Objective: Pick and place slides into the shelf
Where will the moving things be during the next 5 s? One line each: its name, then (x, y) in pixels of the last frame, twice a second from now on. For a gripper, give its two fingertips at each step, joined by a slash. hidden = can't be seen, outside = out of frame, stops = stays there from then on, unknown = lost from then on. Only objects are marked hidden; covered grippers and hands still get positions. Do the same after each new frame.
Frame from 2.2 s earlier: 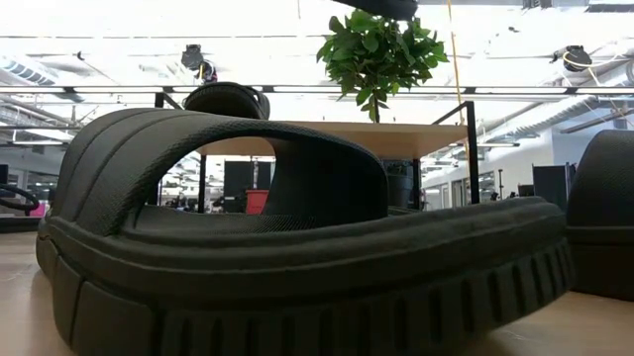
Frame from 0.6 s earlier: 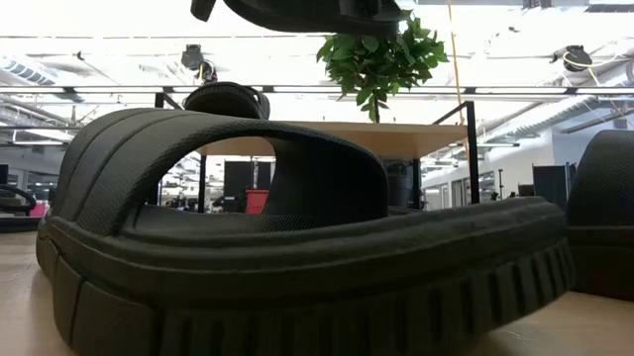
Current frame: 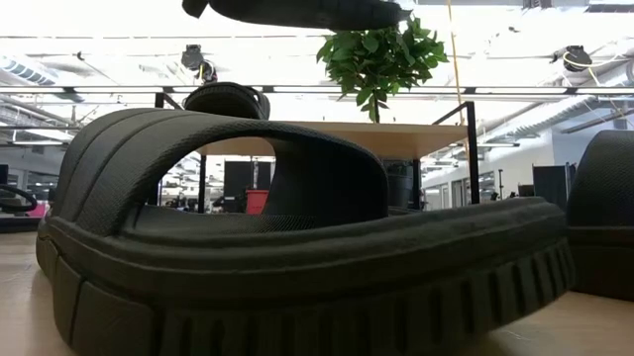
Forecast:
black slide sandal: (305, 6) (266, 15) (321, 3) (335, 15) (329, 42) (338, 56) (339, 73) (339, 85) (346, 89) (350, 94) (355, 100)
robot's left gripper: outside outside outside outside (300, 21)/(300, 21) (306, 34)/(306, 34) (319, 60)/(319, 60) (321, 73)/(321, 73) (330, 79)/(331, 80) (341, 76)/(347, 79) (341, 40)/(341, 43)
robot's right gripper: outside outside (472, 5)/(472, 5) outside outside outside outside (512, 1)/(512, 1) (512, 6)/(512, 6) stops

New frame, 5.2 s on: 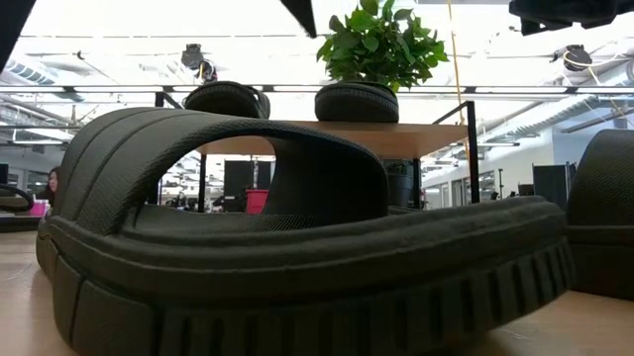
black slide sandal: (357, 102) (357, 102) (357, 102) (367, 102) (380, 102) stops
robot's left gripper: (315, 39)/(314, 40) (308, 81)/(308, 81) (311, 92)/(311, 92) (326, 105)/(326, 105) (343, 99)/(343, 99) (365, 77)/(365, 77) (384, 93)/(384, 93) (383, 106)/(383, 106) (374, 52)/(374, 52) outside outside
robot's right gripper: (513, 7)/(513, 7) (512, 5)/(512, 5) (512, 1)/(512, 1) outside outside (512, 2)/(512, 2) (512, 1)/(512, 1) (512, 2)/(512, 2) outside outside outside

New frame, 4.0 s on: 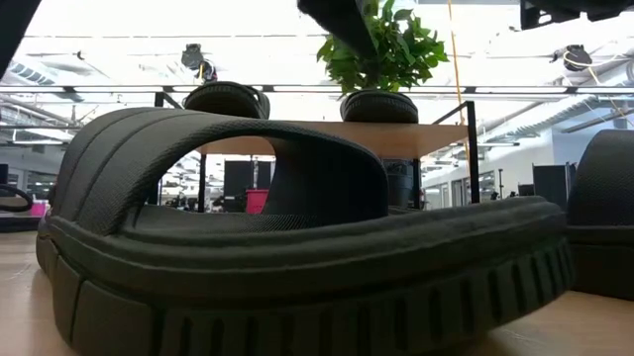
robot's left gripper: (374, 52)/(374, 52) outside outside (190, 6)/(190, 6) (174, 48)/(174, 48) (175, 74)/(175, 74) (178, 69)/(178, 69) (180, 55)/(179, 55) (180, 56)/(179, 56) stops
robot's right gripper: outside outside outside outside (531, 4)/(531, 4) (533, 60)/(533, 60) (520, 41)/(515, 43) outside/(498, 6) outside/(586, 52) (632, 91)/(570, 122) outside/(624, 156)

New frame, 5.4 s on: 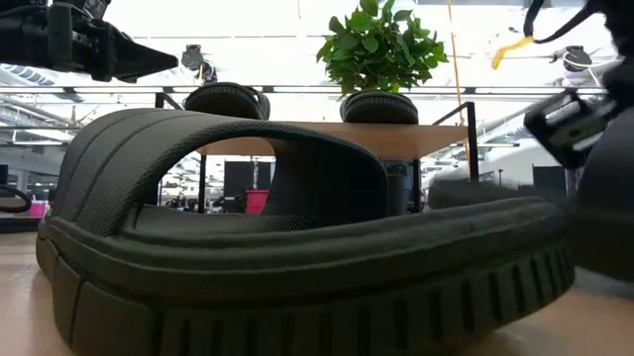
black slide sandal: (571, 201) (540, 97) (515, 138) (490, 179) (466, 220) stops
robot's left gripper: (180, 62)/(179, 61) (179, 62)/(179, 61) (179, 62)/(179, 62) (180, 62)/(179, 61) (180, 62)/(179, 61) (180, 62)/(179, 62) (180, 63)/(179, 62) (191, 63)/(191, 63) (279, 10)/(279, 10) (404, 80)/(407, 87) (486, 120)/(502, 154)
robot's right gripper: outside (617, 45)/(615, 46) (503, 125)/(502, 126) (461, 146)/(451, 153) (445, 123)/(425, 136) (488, 34)/(468, 44) (520, 22)/(491, 30) (474, 62)/(474, 62) outside (484, 8)/(484, 8) outside

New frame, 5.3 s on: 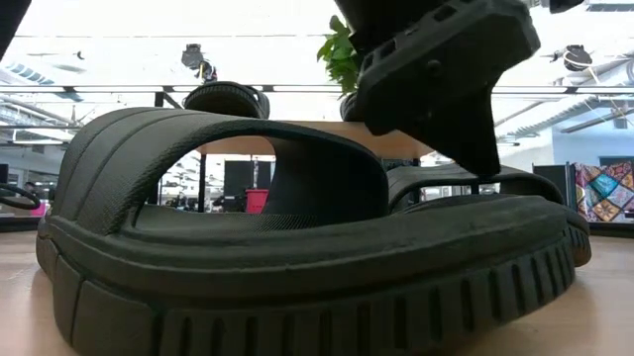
black slide sandal: (466, 218) (467, 218) (454, 218) (449, 216) (451, 215) (451, 216) (445, 216) (436, 194) (427, 169) (421, 181) (418, 187)
black slide sandal: (302, 242) (287, 240) (250, 232) (223, 227) (218, 227) stops
robot's left gripper: (476, 127)/(494, 164) (466, 163)/(482, 203) (451, 160)/(454, 187) (443, 176)/(443, 176) (451, 164)/(455, 184) (458, 136)/(471, 188) (446, 174)/(455, 210) (430, 167)/(430, 169) (427, 149)/(427, 150) (414, 168)/(414, 168) (415, 178)/(415, 178)

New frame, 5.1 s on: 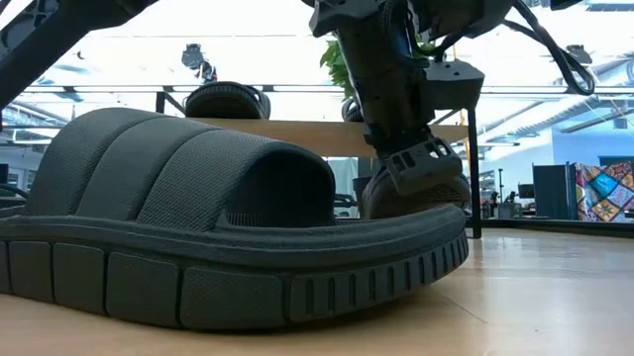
black slide sandal: (417, 188) (420, 191) (424, 211) stops
robot's left gripper: (416, 178)/(416, 178) (419, 186)/(424, 193) (421, 183)/(435, 206) (422, 163)/(439, 189) (438, 144)/(459, 173) (475, 161)/(476, 162) (453, 214)/(453, 214) (445, 212)/(445, 212) (449, 128)/(449, 128) outside outside

